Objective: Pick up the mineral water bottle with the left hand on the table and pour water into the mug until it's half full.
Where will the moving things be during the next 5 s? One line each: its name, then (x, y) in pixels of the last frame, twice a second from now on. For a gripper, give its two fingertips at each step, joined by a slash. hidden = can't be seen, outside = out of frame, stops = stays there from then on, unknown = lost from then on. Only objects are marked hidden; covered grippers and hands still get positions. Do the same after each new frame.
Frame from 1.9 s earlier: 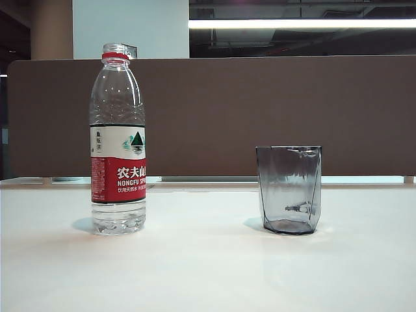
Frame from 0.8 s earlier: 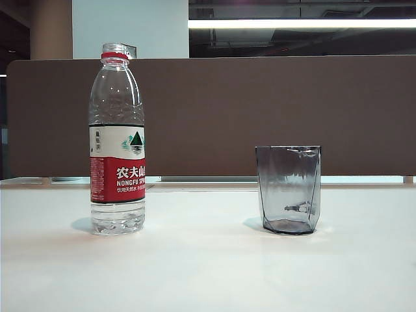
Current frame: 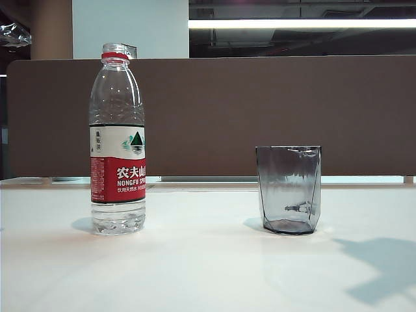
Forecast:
clear water bottle with red label: (117, 142) (117, 142) (117, 142) (117, 142) (117, 142) (119, 142) (120, 142) (118, 142) (138, 115) (159, 114) (203, 121)
robot's left gripper: (22, 39)/(24, 38) (77, 71)/(121, 49) (67, 94)/(113, 82) (97, 125)/(142, 115) (112, 156)/(156, 150) (115, 155)/(159, 149) (119, 154)/(152, 150) (127, 153)/(143, 151) (143, 126)/(158, 125) (166, 120)/(179, 122) (214, 117)/(227, 122)

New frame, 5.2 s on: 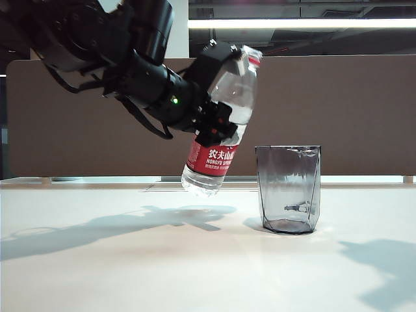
clear water bottle with red label: (224, 124) (231, 127) (238, 135) (236, 140) (233, 140) (235, 142) (236, 139) (234, 141) (228, 142) stops
robot's left gripper: (226, 130)/(238, 137) (232, 130)/(242, 141) (241, 143)/(248, 156) (241, 144)/(246, 158) (238, 136)/(242, 151) (240, 140)/(242, 156) (241, 136)/(242, 153) (240, 136)/(241, 153) (233, 136)/(233, 153) stops

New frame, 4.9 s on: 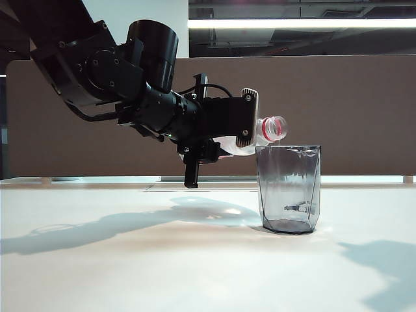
clear water bottle with red label: (228, 140) (228, 140) (229, 138) (229, 134) stops

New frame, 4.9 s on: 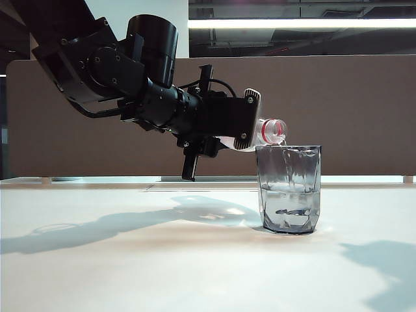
clear water bottle with red label: (229, 132) (230, 130) (227, 120) (208, 113) (170, 124) (156, 140) (151, 140) stops
robot's left gripper: (237, 128)/(235, 145) (236, 128)/(236, 145) (232, 127)/(239, 141) (210, 119)/(222, 124) (176, 133)/(189, 134) (159, 151)/(173, 151) (154, 152)/(169, 152) (150, 152)/(175, 152) (140, 157)/(183, 156) (132, 139)/(174, 136) (113, 133)/(157, 129)

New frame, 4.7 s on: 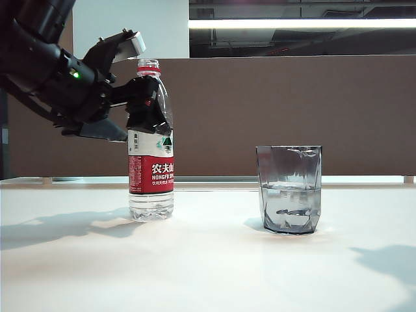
robot's left gripper: (127, 139)/(169, 136) (106, 122)/(149, 117) (112, 94)/(115, 93) (83, 57)/(86, 56) (52, 44)/(54, 43) outside outside outside outside stops

